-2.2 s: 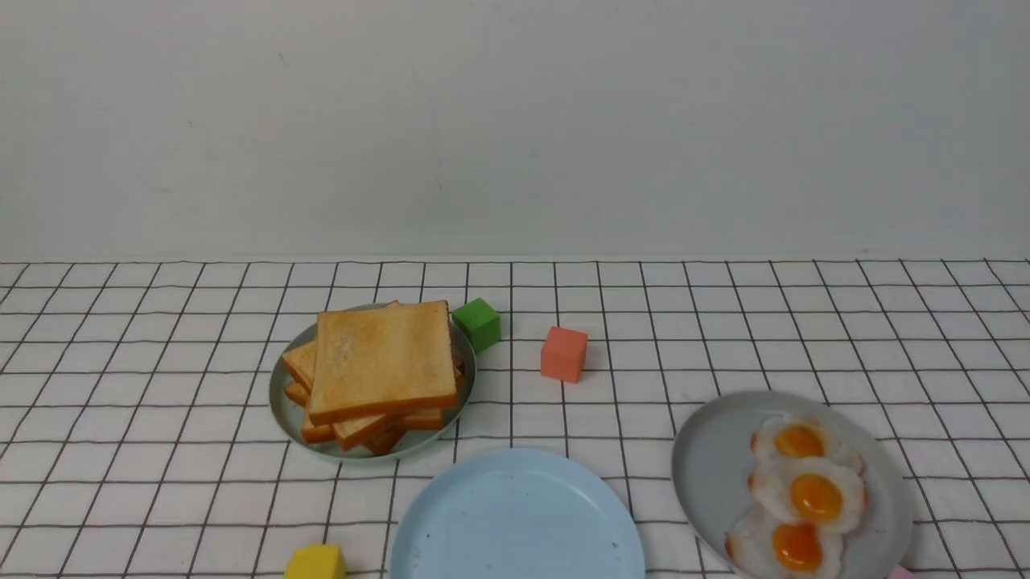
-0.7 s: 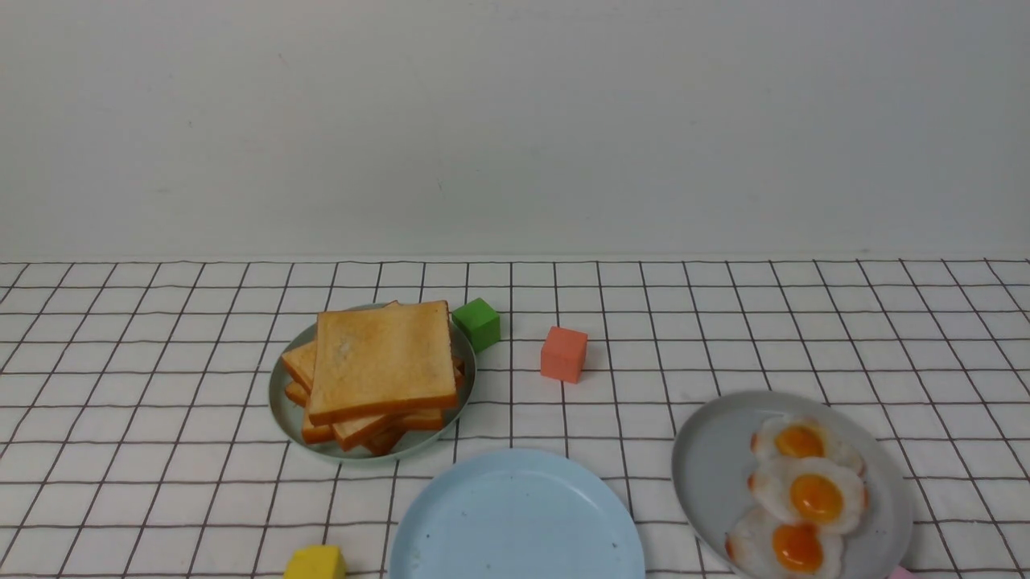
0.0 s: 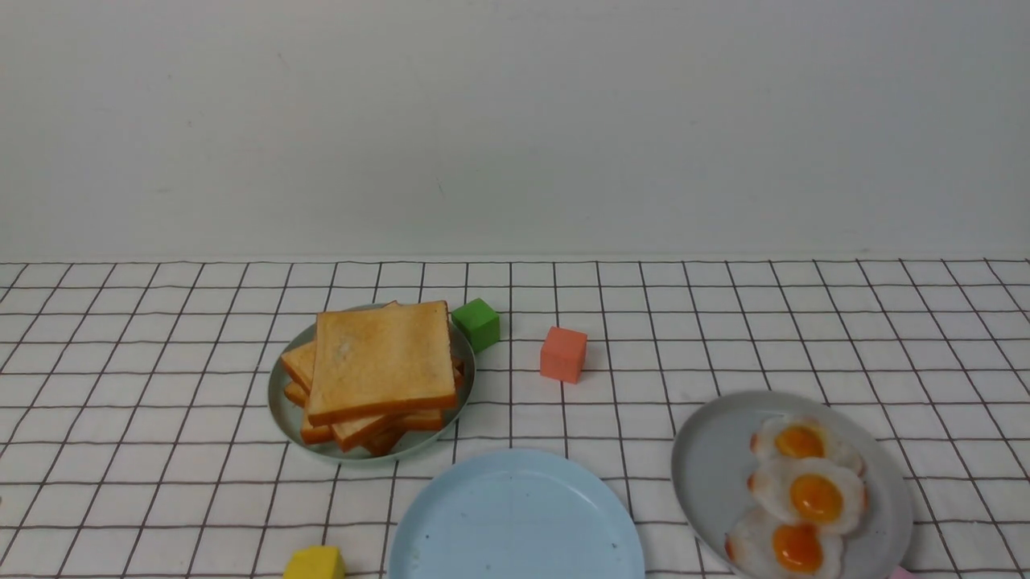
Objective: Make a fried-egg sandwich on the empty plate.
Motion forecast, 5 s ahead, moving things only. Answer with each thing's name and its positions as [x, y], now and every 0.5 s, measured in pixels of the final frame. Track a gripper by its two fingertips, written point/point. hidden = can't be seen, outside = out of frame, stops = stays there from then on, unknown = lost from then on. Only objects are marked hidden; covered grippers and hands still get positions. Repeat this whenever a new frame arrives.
toast slice: [381, 360] [381, 360] [381, 360] [381, 360] [381, 360] [386, 359] [392, 356] [434, 342] [493, 444] [517, 521] [517, 524]
robot's left gripper: outside outside outside/[8, 333] [234, 310]/[264, 293] [277, 288]/[306, 274] [328, 333]/[357, 316] [342, 321]/[353, 315] [334, 232]/[337, 230] [467, 438]/[470, 437] [456, 463]/[473, 459] [385, 391]/[445, 391]
robot's right gripper: outside outside outside [885, 386]/[925, 391] [875, 457]/[924, 450] [852, 464]/[896, 461] [852, 467]/[896, 464] [852, 469]/[896, 466] [856, 424]/[903, 417] [861, 377]/[911, 371] [861, 405]/[919, 416]

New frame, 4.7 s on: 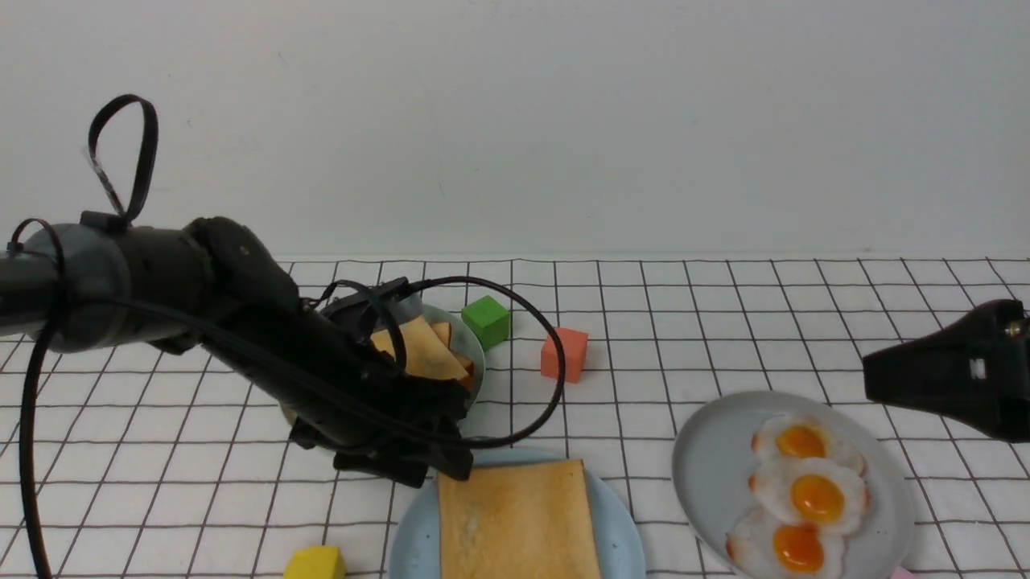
fried egg: [808, 494] [808, 494] [808, 494] [808, 494] [799, 492] [801, 474] [600, 460] [533, 520] [530, 536] stops
robot's left gripper: [432, 477]/[470, 471] [415, 353]/[467, 359] [611, 538]/[611, 538] [588, 520]/[588, 520] [582, 532]/[582, 532] [494, 491]/[494, 491] [285, 504]/[285, 504] [265, 508]/[266, 508] [338, 409]/[339, 410] [345, 361]/[345, 361] [226, 361]/[226, 361]
robot's right gripper: [866, 377]/[917, 376] [864, 418]/[922, 435] [867, 445]/[917, 466] [836, 474]/[882, 497] [819, 488]/[843, 503] [833, 470]/[842, 475] [655, 403]/[660, 407] [543, 497]/[574, 498] [667, 346]/[723, 328] [715, 424]/[757, 388] [731, 450]/[772, 410]

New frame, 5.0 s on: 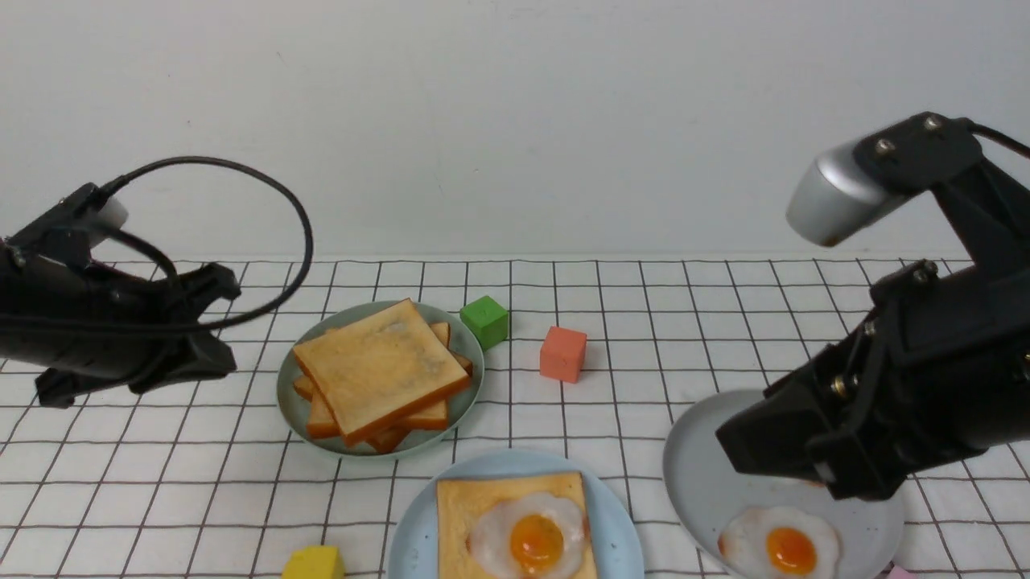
toast slice: [381, 370] [381, 370] [385, 370] [380, 331] [396, 330] [494, 479] [517, 512] stops
robot's left gripper: [226, 361]/[226, 361] [261, 331]/[295, 302] [303, 353]/[334, 319] [318, 344]/[323, 339] [321, 275]/[322, 274] [438, 449]/[439, 448] [421, 454]/[456, 441] [415, 420]/[471, 408] outside outside outside
robot's right gripper: [731, 450]/[772, 410] [722, 458]/[763, 421] [715, 441]/[757, 405] [718, 448]/[760, 413] [725, 466]/[766, 429] [733, 479]/[771, 444] [763, 462]/[786, 441] [1023, 436]/[1023, 436] outside outside outside

